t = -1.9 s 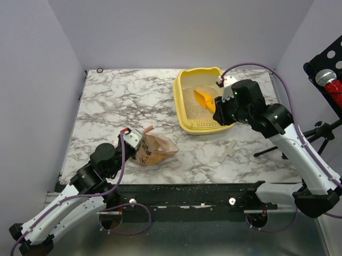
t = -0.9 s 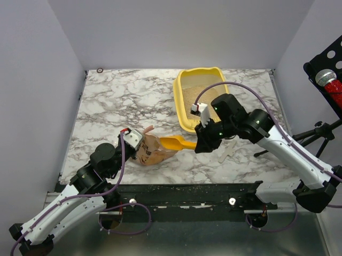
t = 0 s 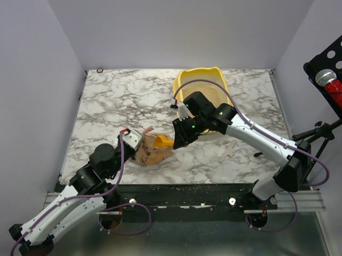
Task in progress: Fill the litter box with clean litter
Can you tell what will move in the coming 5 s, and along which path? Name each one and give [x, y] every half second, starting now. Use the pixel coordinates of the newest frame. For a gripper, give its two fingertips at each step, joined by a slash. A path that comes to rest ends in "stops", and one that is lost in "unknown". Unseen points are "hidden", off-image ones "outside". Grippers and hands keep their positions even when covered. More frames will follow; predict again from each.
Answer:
orange plastic scoop: [167, 142] [165, 140] [164, 138] hidden hidden hidden [153, 143] [160, 142] [170, 142] [174, 143] [177, 138]
robot's right gripper: [175, 146]/[178, 144] [171, 138]/[174, 137] [172, 138]/[175, 136] [163, 141]/[167, 140] [158, 147]/[161, 147] [154, 148]/[155, 148] [157, 144]/[157, 145] [169, 143]/[169, 143] [183, 144]/[183, 144] [191, 148]/[191, 148] [197, 149]/[197, 149]

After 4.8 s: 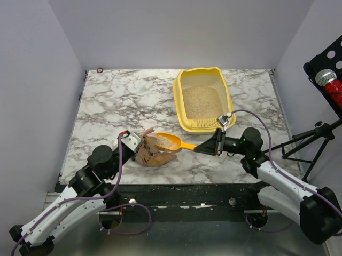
orange plastic scoop: [175, 143] [181, 130] [186, 117] [200, 91] [211, 86] [213, 92] [214, 86] [190, 86] [168, 94] [158, 107] [161, 110]
robot's left gripper: [145, 136]/[145, 136] [138, 133]/[138, 133] [134, 132]/[134, 132] [134, 132]/[134, 132] [134, 132]/[134, 132] [133, 132]/[133, 132] [132, 132]/[132, 132] [133, 132]/[133, 132] [135, 133]/[135, 133] stops
robot's right gripper: [195, 149]/[195, 149] [200, 147]/[200, 148] [204, 129]/[204, 131] [213, 102]/[213, 105] [217, 95]/[218, 98] [216, 97]/[219, 99] [220, 87]/[224, 88] [195, 90]/[199, 88] [168, 103]/[171, 101] [164, 111]/[167, 109] [163, 113]/[168, 111]

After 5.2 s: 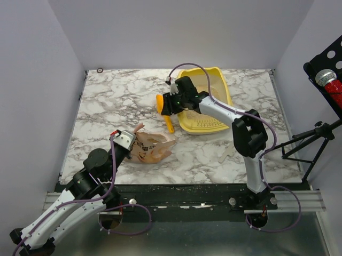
orange plastic scoop: [164, 111] [165, 111] [160, 114] [154, 116] stops
tan printed cat litter bag: [151, 147] [151, 147] [153, 149] [156, 150] [154, 151] [153, 151] [152, 151] [151, 152] [160, 153] [185, 151] [191, 151]
robot's left gripper: [136, 133]/[136, 133] [136, 133]/[136, 133] [142, 135]/[142, 135] [143, 136]/[143, 136] [140, 137]/[140, 137] [139, 137]/[139, 137] [139, 137]/[139, 137] [139, 137]/[139, 137] [153, 137]/[153, 137] [181, 130]/[186, 138] [172, 130]/[180, 146]
robot's right gripper: [162, 114]/[168, 112] [182, 107]/[190, 104] [193, 141]/[201, 131] [182, 150]/[184, 137] [176, 149]/[176, 136] [171, 149]/[170, 137] [166, 150]/[164, 139] [162, 146]/[162, 145] [176, 142]/[176, 142] [200, 142]/[200, 142] [207, 143]/[207, 143]

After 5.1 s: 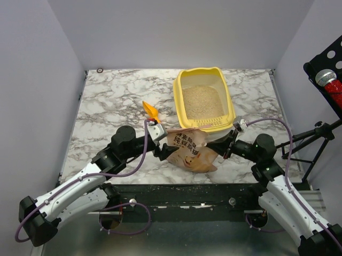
tan printed cat litter bag: [191, 150] [191, 151] [191, 151] [191, 153] [190, 156] [190, 156] [190, 156] [189, 155] [183, 156] [177, 162] [176, 166]
robot's left gripper: [172, 131]/[179, 147] [165, 126]/[174, 136] [179, 131]/[183, 142] [184, 137]/[186, 142] [178, 143]/[178, 143] [180, 144]/[182, 148] [181, 140]/[182, 145] [185, 144]/[185, 145] [179, 144]/[179, 144] [164, 155]/[164, 155] [160, 165]/[160, 165]
robot's right gripper: [207, 143]/[207, 143] [207, 145]/[207, 145] [205, 146]/[205, 146] [205, 147]/[205, 147] [206, 149]/[206, 149] [205, 149]/[205, 149] [205, 150]/[205, 150] [205, 150]/[205, 150] [205, 150]/[205, 150] [202, 160]/[202, 160] [202, 169]/[202, 169]

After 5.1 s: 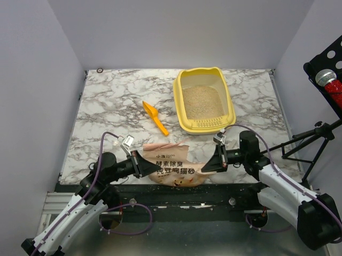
tan printed cat litter bag: [176, 166] [176, 171] [177, 174] [178, 173] [179, 171] [176, 172] [174, 173] [174, 172] [175, 167] [177, 164] [180, 163]
robot's left gripper: [160, 166]/[160, 166] [161, 174]/[161, 174] [160, 181]/[160, 181] [162, 180]/[162, 180] [163, 178]/[163, 178] [161, 180]/[161, 180] [158, 181]/[158, 181] [157, 181]/[157, 181] [145, 153]/[146, 153] [171, 138]/[173, 140] [181, 148]/[184, 152]
robot's right gripper: [202, 170]/[202, 170] [203, 177]/[203, 177] [204, 179]/[204, 179] [201, 150]/[203, 148] [183, 172]/[184, 162] [181, 181]/[179, 169] [180, 185]/[178, 173] [177, 180]/[177, 180] [182, 173]/[182, 173] [189, 155]/[189, 155] [191, 156]/[191, 156]

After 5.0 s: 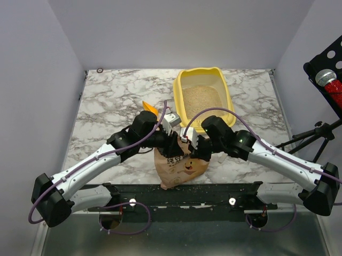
tan printed cat litter bag: [180, 163] [181, 163] [185, 164] [189, 166] [191, 166] [191, 167] [187, 167] [185, 161] [184, 156] [182, 157] [179, 158]
robot's left gripper: [181, 148]/[184, 153] [181, 148]/[186, 158] [188, 153]/[191, 161] [193, 156]/[195, 164] [192, 160]/[194, 168] [192, 164]/[193, 167] [187, 163]/[187, 163] [184, 154]/[184, 154] [181, 152]/[181, 152] [180, 153]/[180, 153] [176, 152]/[176, 152]
robot's right gripper: [191, 156]/[191, 156] [191, 156]/[191, 156] [197, 159]/[197, 159] [202, 161]/[202, 161] [203, 157]/[203, 157] [204, 153]/[204, 153] [204, 146]/[205, 144] [198, 144]/[202, 134] [193, 150]/[195, 138] [188, 155]/[188, 145] [184, 153]/[184, 147]

